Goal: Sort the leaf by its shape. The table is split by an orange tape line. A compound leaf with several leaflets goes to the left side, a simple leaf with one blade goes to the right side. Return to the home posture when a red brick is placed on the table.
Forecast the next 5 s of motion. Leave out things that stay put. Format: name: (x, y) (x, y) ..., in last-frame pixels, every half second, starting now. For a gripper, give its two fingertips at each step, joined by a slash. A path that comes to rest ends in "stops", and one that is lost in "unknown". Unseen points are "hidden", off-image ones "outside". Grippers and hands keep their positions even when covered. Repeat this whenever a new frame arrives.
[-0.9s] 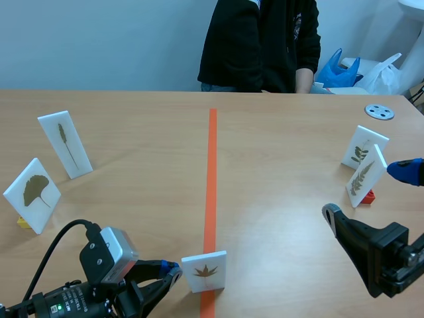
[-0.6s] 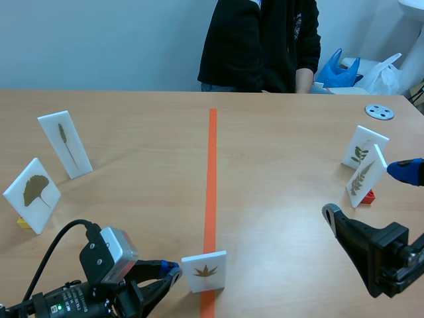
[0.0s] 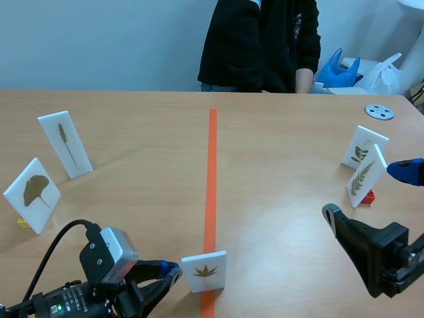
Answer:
robot's left gripper: (179, 271)/(179, 271) (179, 271)/(179, 271) (178, 270)/(178, 270) (126, 263)/(126, 263) (22, 262)/(22, 262) outside (15, 218)/(59, 265) (111, 248)/(145, 295) (163, 258)/(194, 308) (197, 243)/(233, 285) (211, 270)/(212, 271)

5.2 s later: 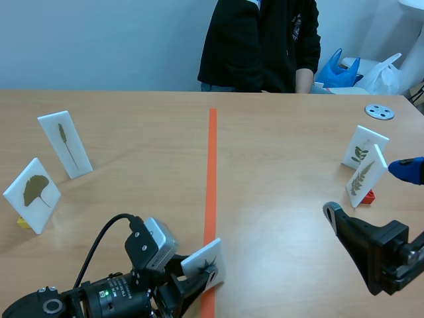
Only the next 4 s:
white tile with maple leaf: (205, 268) (164, 224) (104, 227) (44, 230) (23, 234) (27, 238) (27, 238) hidden hidden
robot's left gripper: (214, 268)/(214, 268) (176, 223)/(176, 223) (33, 212)/(33, 212) (26, 230)/(26, 230) (18, 239)/(40, 236) outside/(26, 193) (42, 169)/(94, 196) (114, 190)/(168, 219) (113, 190)/(166, 221)

